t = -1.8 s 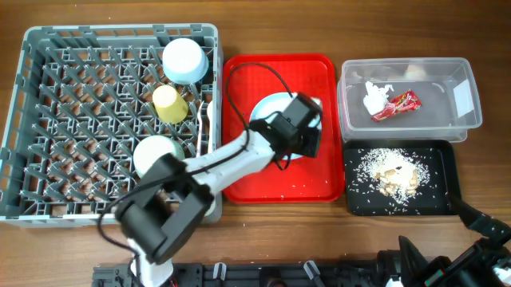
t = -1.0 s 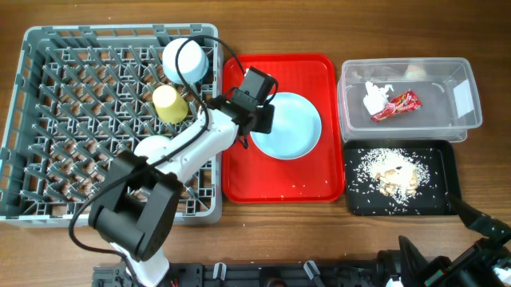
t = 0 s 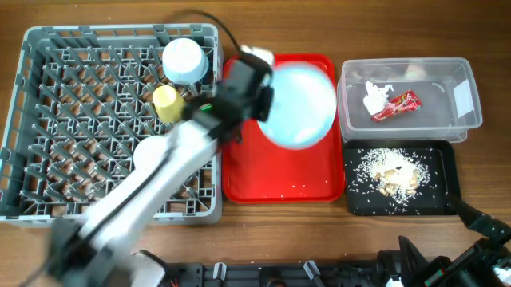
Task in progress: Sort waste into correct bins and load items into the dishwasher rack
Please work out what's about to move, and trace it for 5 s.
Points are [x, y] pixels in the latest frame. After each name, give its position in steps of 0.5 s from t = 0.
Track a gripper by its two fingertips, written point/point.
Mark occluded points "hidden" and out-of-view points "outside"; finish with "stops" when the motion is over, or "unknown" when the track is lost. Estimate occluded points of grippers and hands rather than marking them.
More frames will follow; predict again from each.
light blue plate: [296, 106] [158, 50] [119, 54] [123, 66] [128, 71] [126, 76] stops
robot's left gripper: [258, 92]/[258, 92] [116, 47]/[116, 47] [96, 39]/[96, 39] [104, 43]/[104, 43] [112, 47]/[112, 47] [95, 38]/[112, 51] [111, 11]/[148, 18] [174, 53]/[221, 63] [153, 72]/[196, 66] stops
robot's right gripper: [446, 194]/[403, 235] [446, 194]/[403, 235] [446, 194]/[403, 235] [446, 194]/[403, 235] [446, 194]/[403, 235] [446, 194]/[403, 235] [446, 194]/[403, 235] [446, 194]/[403, 235] [446, 194]/[403, 235] [446, 194]/[403, 235] [457, 192]/[428, 228]

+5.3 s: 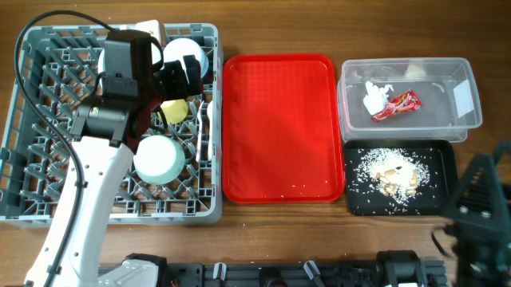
robot's left gripper: [154, 72]/[197, 66] [154, 72]/[197, 66] [154, 72]/[197, 66] [154, 72]/[197, 66] [154, 72]/[197, 66] [154, 72]/[197, 66] [98, 84]/[154, 81] [91, 185]/[138, 171] [121, 138]/[166, 145] [135, 153]/[172, 149] [131, 152]/[173, 152]
robot's right gripper: [482, 152]/[506, 141] [385, 142]/[423, 133] [366, 145]/[407, 145] [362, 148]/[408, 143] stops

